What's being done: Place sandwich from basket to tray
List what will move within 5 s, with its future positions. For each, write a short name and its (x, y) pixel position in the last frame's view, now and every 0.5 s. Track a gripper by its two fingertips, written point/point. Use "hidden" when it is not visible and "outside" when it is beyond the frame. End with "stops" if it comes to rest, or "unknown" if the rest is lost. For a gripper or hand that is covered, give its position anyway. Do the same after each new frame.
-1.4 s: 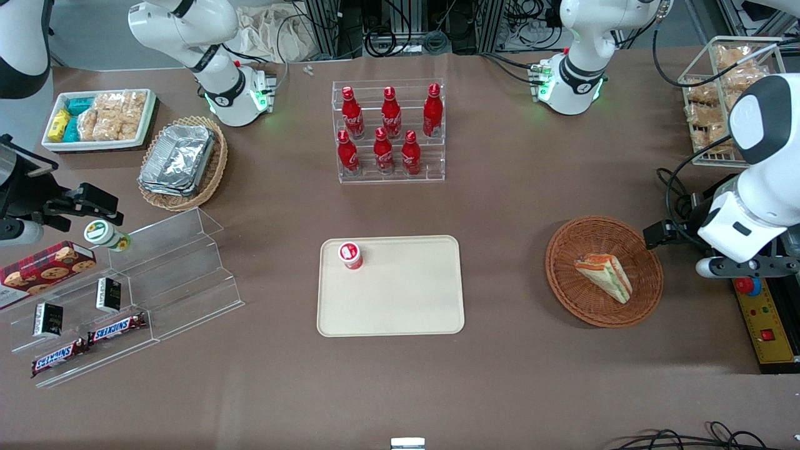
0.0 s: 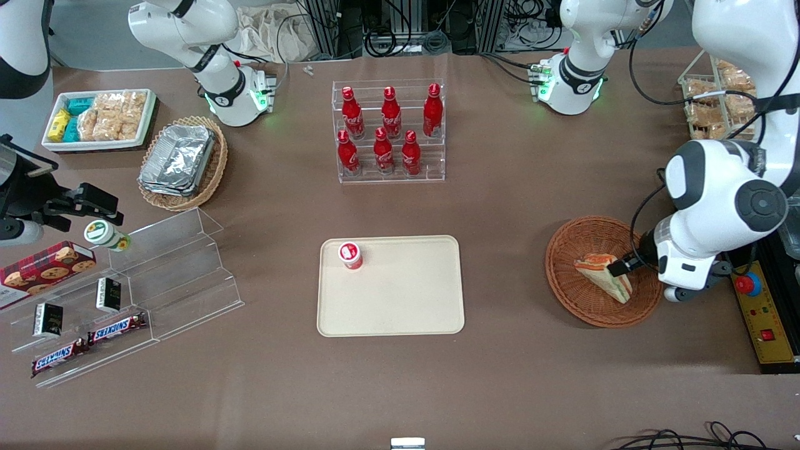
wrapped triangular sandwich: (605, 276) (605, 276) (605, 276) (605, 276) (610, 279) (632, 268) (596, 259) (538, 258) (476, 272) (454, 276) (445, 279)
gripper: (612, 271)/(642, 252) (600, 270)/(628, 251) (596, 269)/(624, 251) (593, 277)/(616, 256) (601, 278)/(610, 269) (624, 270)/(630, 264) (627, 246)/(634, 240) (527, 254)/(535, 251) (461, 265)/(468, 264) (441, 268)/(448, 267) (439, 271)/(446, 270)

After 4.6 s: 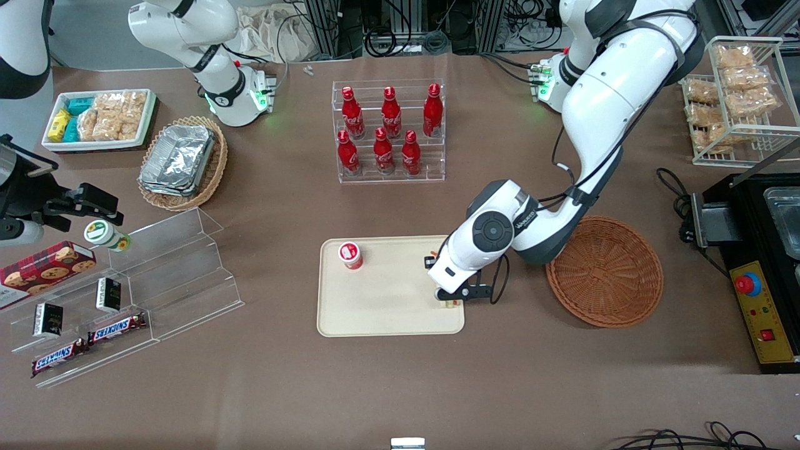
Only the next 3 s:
gripper: (440, 270)/(447, 269) (438, 270)/(445, 270) (428, 272)/(455, 268) (438, 286)/(472, 276) (482, 276)/(518, 261) (536, 269)/(575, 255) (605, 238)/(649, 233)

